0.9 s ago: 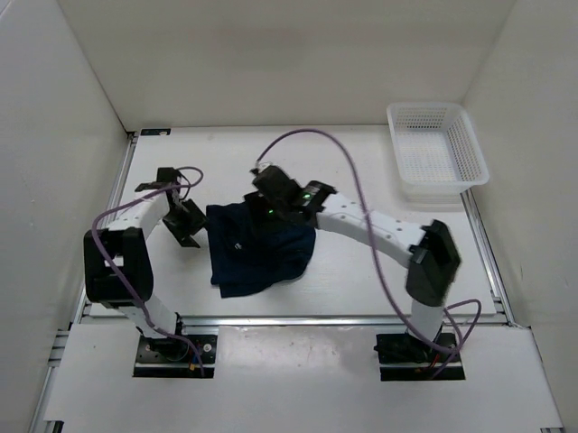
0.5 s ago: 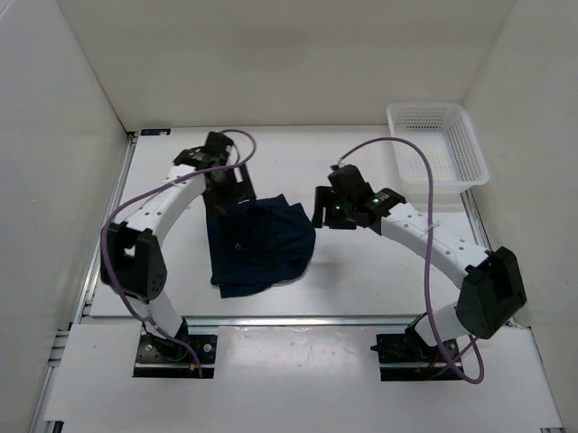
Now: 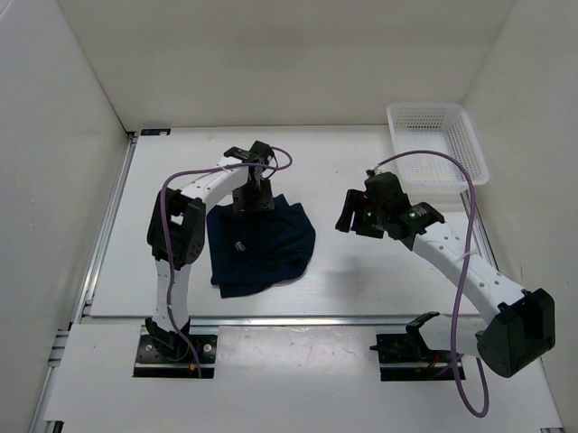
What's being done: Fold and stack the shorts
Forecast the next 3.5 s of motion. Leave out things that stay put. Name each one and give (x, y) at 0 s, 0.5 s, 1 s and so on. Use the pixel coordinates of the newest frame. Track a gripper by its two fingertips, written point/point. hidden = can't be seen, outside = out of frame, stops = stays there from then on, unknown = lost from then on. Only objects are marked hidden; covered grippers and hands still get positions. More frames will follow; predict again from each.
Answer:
navy blue shorts: (258, 245) (253, 246) (249, 247) (240, 250) (244, 250) (265, 249) (285, 246) (285, 246)
robot's left gripper: (249, 222)/(267, 220) (236, 210)/(237, 210) (218, 227)/(219, 226) (197, 252)/(214, 244) (194, 253)/(210, 244) (223, 248)/(239, 242) (229, 219)/(257, 213) (179, 193)/(210, 185)
robot's right gripper: (337, 225)/(357, 229) (320, 228)/(345, 231) (277, 252)/(297, 250) (276, 252)/(286, 252) (279, 254)/(279, 254) (308, 253)/(308, 253) (337, 232)/(366, 236) (391, 217)/(425, 226)

